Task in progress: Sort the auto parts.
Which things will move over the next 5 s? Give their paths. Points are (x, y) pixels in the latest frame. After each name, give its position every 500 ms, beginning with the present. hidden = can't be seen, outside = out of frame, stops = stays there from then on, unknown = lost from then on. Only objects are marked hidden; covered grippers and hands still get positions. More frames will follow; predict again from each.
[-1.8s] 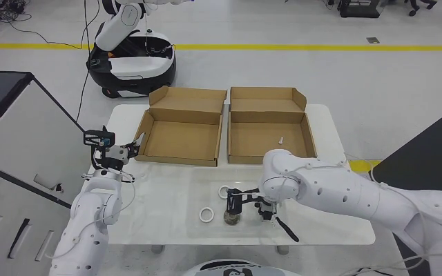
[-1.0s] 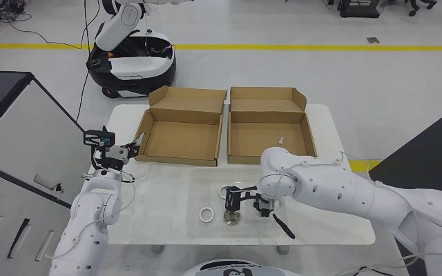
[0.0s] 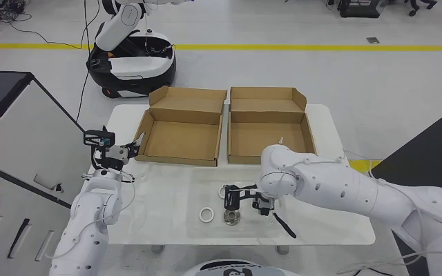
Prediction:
small silver bolt: hidden hidden hidden hidden (250, 189) (235, 194) (231, 193) (232, 185) (247, 170) (274, 168) (297, 171)
robot's right gripper: (262, 207) (263, 199) (269, 182) (266, 175) (260, 182) (244, 185) (242, 184) (241, 181) (257, 162) (284, 157) (313, 158)

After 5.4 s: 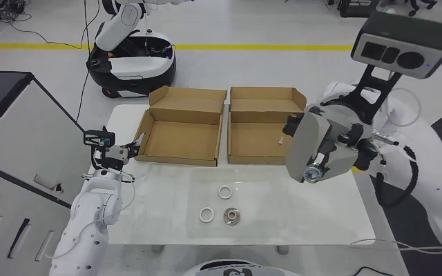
small silver bolt: (313, 173) (326, 170) (339, 167) (352, 164) (300, 180) (320, 179) (293, 174) (259, 180) (292, 150) (296, 139) (296, 134)
robot's right gripper: (316, 160) (316, 160) (357, 149) (347, 157) (285, 176) (321, 171) (299, 167) (271, 172) (297, 147) (301, 141) (301, 141)

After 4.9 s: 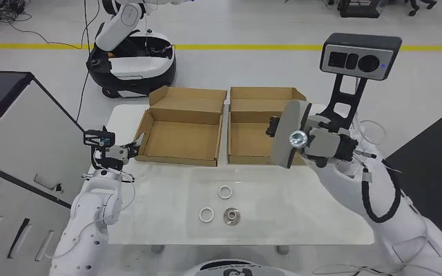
small silver bolt: (298, 139) (284, 117) (270, 95) (263, 83) (266, 86) (267, 88) hidden hidden hidden hidden hidden
robot's right gripper: (301, 141) (301, 141) (260, 96) (284, 82) (279, 80) (273, 95) (278, 110) (281, 123) (282, 132) (277, 140) (277, 141)

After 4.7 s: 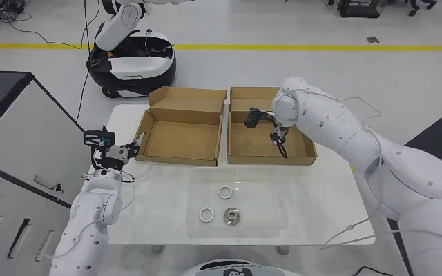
robot's right gripper: (277, 139) (276, 142) (274, 143) (273, 145) (272, 144) (269, 131) (263, 113) (278, 120) (306, 126) (316, 126) (316, 126)

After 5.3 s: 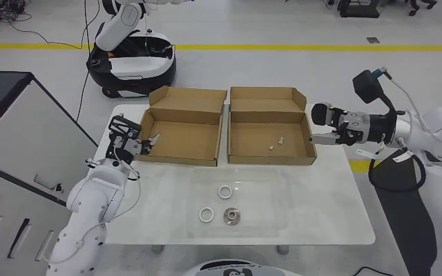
robot's left gripper: (140, 128) (160, 139) (162, 139) (186, 152) (213, 173) (220, 182) (227, 194) (231, 199) (237, 201) (236, 202) (235, 211)

